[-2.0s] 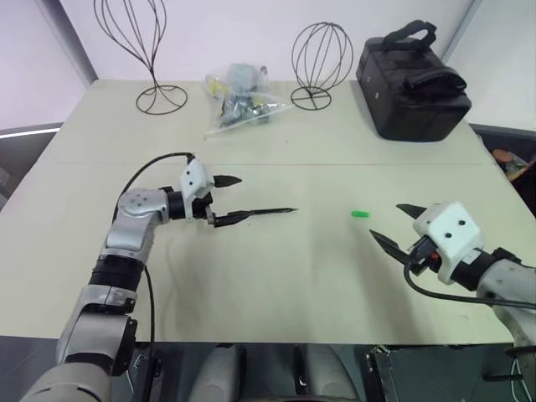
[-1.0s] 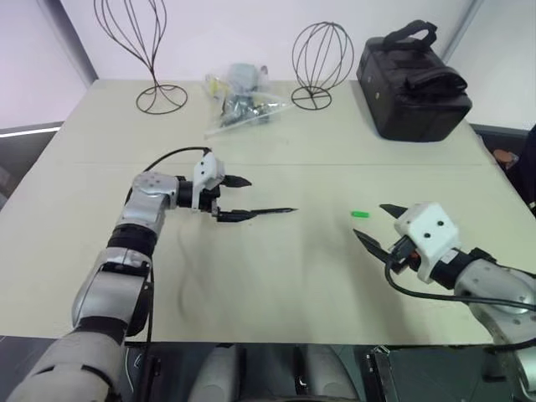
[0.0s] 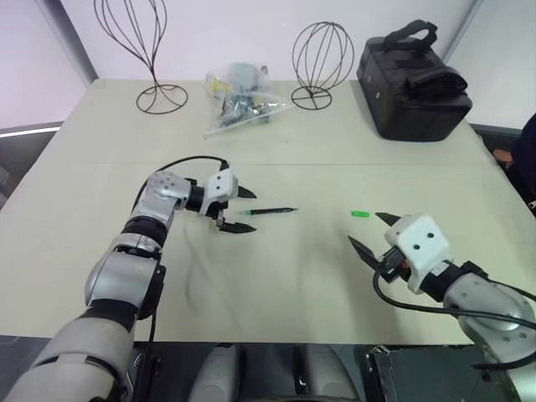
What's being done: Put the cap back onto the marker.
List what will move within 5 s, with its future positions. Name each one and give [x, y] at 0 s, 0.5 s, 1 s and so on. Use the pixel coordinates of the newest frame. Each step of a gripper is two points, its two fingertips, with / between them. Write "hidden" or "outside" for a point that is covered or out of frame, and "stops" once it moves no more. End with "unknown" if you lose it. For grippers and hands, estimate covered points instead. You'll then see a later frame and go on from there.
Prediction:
black marker: [270, 211] [270, 214] [271, 217] [269, 211] [269, 200] [264, 199] [265, 197] [259, 197] [257, 195] [257, 195] [260, 200]
left gripper: [257, 198]/[257, 229] [258, 206]/[258, 225] [260, 216]/[260, 220] [260, 209]/[260, 214] [260, 198]/[260, 203] [255, 197]/[255, 202] [255, 195]/[255, 200] [250, 196]/[250, 201] [248, 194]/[249, 199] [248, 194]/[249, 199] [252, 198]/[252, 203]
right gripper: [374, 214]/[348, 235] [376, 210]/[349, 233] [379, 207]/[351, 229] [391, 209]/[365, 232] [381, 201]/[364, 225] [370, 207]/[359, 230] [368, 201]/[359, 224] [362, 201]/[353, 224] [361, 200]/[352, 223] [357, 210]/[354, 216] [359, 217]/[358, 223]

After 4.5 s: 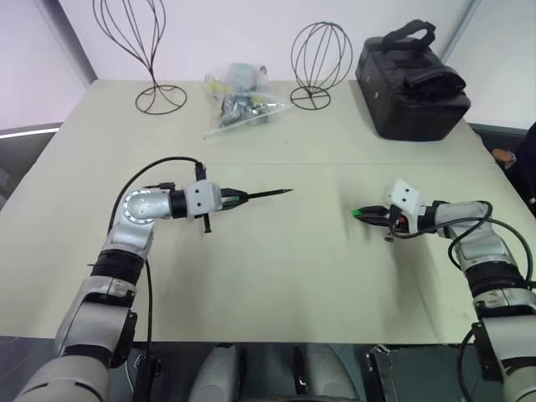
black marker: [257, 195] [260, 200] [284, 200] [291, 194] [292, 193] [294, 194] [296, 194] [297, 194] [298, 194] [297, 194] [294, 197]
green marker cap: [360, 214] [364, 220] [360, 199] [355, 196] [348, 197] [344, 197] [342, 198] [341, 198] [337, 199] [334, 197] [329, 200]
left gripper: [248, 194]/[249, 199] [252, 198]/[252, 203] [274, 195]/[274, 201] [280, 189]/[279, 196] [282, 188]/[281, 195] [284, 189]/[283, 196] [285, 189]/[284, 196] [285, 189]/[284, 195] [286, 189]/[285, 196] [285, 189]/[285, 197] [281, 192]/[281, 199]
right gripper: [357, 210]/[354, 216] [359, 217]/[358, 223] [356, 195]/[353, 202] [350, 191]/[348, 200] [343, 192]/[341, 200] [339, 192]/[337, 201] [337, 193]/[336, 201] [336, 193]/[335, 202] [332, 194]/[331, 202] [328, 193]/[327, 201] [323, 196]/[322, 204]

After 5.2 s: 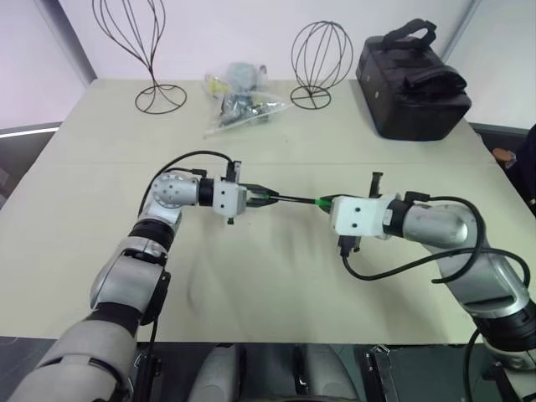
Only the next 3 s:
black marker: [292, 199] [298, 205] [302, 208] [292, 209] [287, 219] [284, 224] [282, 229]
green marker cap: [326, 203] [330, 210] [332, 214] [320, 212] [313, 219] [311, 228] [309, 236]
left gripper: [279, 193]/[279, 201] [286, 199]/[285, 207] [289, 201]/[288, 209] [276, 204]/[276, 211] [272, 213]/[272, 222] [265, 203]/[264, 227] [260, 194]/[259, 230]
right gripper: [320, 199]/[319, 207] [319, 198]/[317, 214] [327, 195]/[322, 226] [347, 204]/[335, 239] [362, 213]/[338, 243] [366, 217]/[341, 245] [368, 219]/[343, 247]

